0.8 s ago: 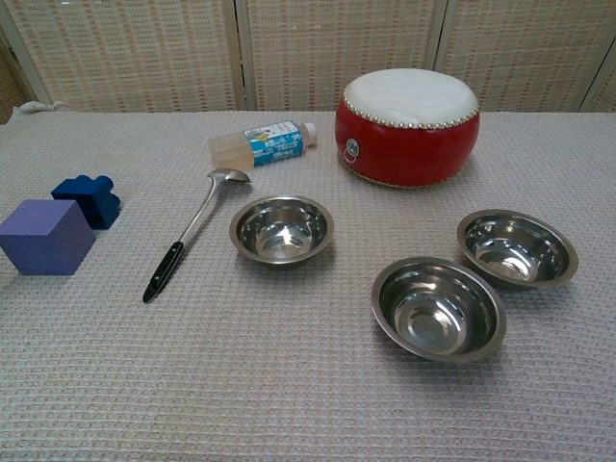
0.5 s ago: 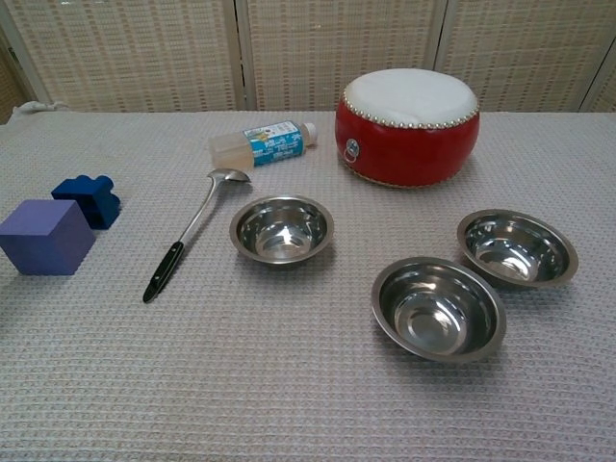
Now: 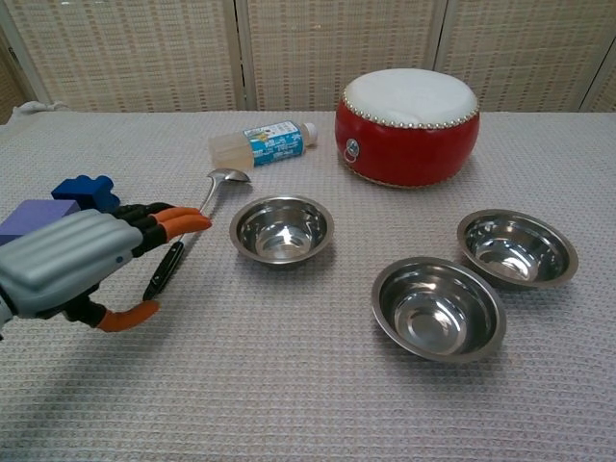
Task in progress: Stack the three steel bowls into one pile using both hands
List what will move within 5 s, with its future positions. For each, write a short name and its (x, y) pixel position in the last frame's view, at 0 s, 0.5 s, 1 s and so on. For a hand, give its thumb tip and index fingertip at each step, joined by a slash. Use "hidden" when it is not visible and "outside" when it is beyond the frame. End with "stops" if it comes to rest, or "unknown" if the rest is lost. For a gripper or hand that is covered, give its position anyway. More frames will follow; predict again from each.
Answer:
steel bowl: (282, 230) (282, 230) (316, 223) (363, 232) (432, 278) (437, 298) (437, 298) (437, 298) (437, 298) (438, 303) (439, 306)
steel bowl: (517, 249) (517, 249) (517, 249) (517, 249) (517, 249) (517, 249) (517, 249) (517, 249) (501, 215) (442, 240) (427, 290)
left robot hand: (157, 306)/(210, 223) (222, 286)/(266, 223) (264, 251)/(288, 218) (318, 238)/(329, 226) (390, 282)/(412, 254) (357, 295)/(420, 207) (155, 248)/(203, 167) (47, 243)/(88, 162) (21, 237)/(61, 156) (12, 231)/(51, 149) (14, 230)/(53, 149)
right robot hand: outside outside outside outside outside outside outside (572, 306)/(525, 249) (532, 266)/(519, 240) (469, 290)/(470, 279) (485, 330)/(438, 280)

